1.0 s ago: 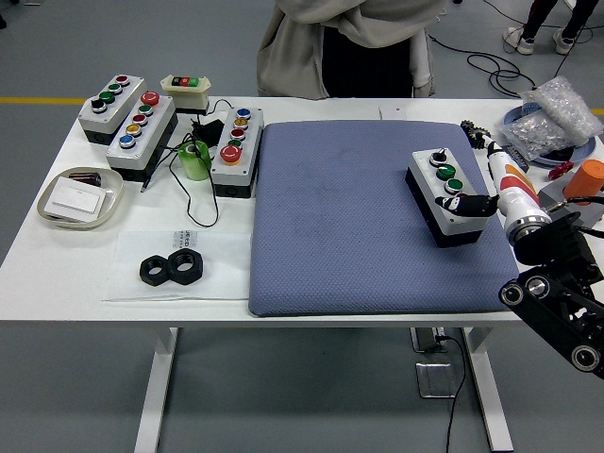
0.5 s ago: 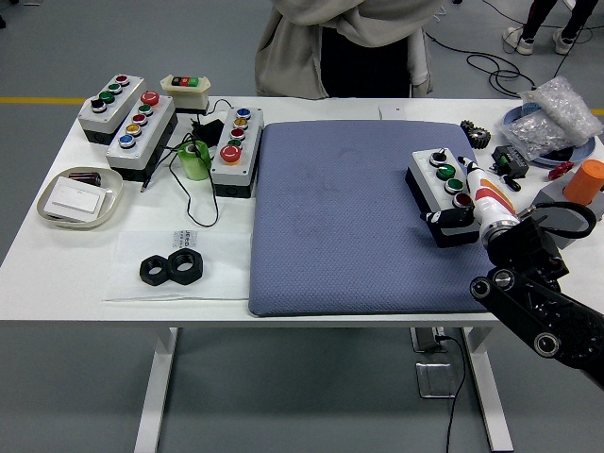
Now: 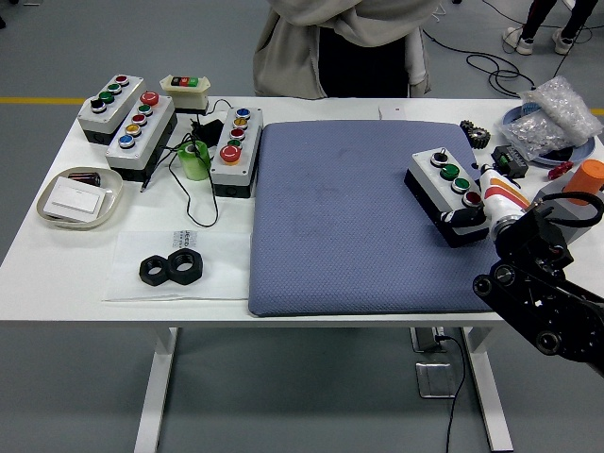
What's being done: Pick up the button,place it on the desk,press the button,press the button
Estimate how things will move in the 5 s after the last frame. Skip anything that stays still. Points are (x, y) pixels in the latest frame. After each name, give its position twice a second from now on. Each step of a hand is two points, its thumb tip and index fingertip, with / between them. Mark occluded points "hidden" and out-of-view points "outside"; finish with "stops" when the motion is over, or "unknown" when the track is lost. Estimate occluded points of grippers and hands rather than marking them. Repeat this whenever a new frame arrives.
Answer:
grey four-button control box: (449, 196) (455, 198) (406, 212) (355, 238) (353, 247) (357, 243) stops
robot hand: (442, 217)/(474, 167) (452, 224)/(474, 175) (416, 236)/(419, 185) (379, 258)/(363, 209) (381, 266)/(358, 219) (387, 257)/(359, 184) (401, 235)/(378, 165) (415, 208)/(399, 175) (408, 228)/(391, 215) (407, 239)/(391, 225) (406, 237)/(390, 225)

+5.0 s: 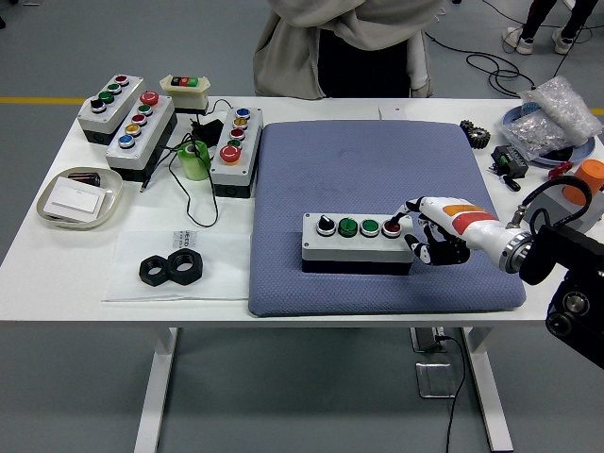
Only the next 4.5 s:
grey four-button control box: (359, 243) (359, 243) (359, 243) (359, 243) (359, 243) (359, 243) (369, 232) (441, 186) (456, 192) (454, 199)
robot hand: (406, 237)/(390, 225) (383, 233)/(368, 224) (383, 239)/(368, 226) (384, 233)/(369, 219) (418, 175)/(407, 149) (510, 112)/(524, 81) (566, 118)/(579, 96) (571, 135)/(574, 118) stops
human hand: outside outside outside outside outside (353, 167)/(329, 184) (360, 177)/(363, 205) (445, 143)/(440, 170) (471, 154)/(461, 176) (467, 160)/(456, 185)

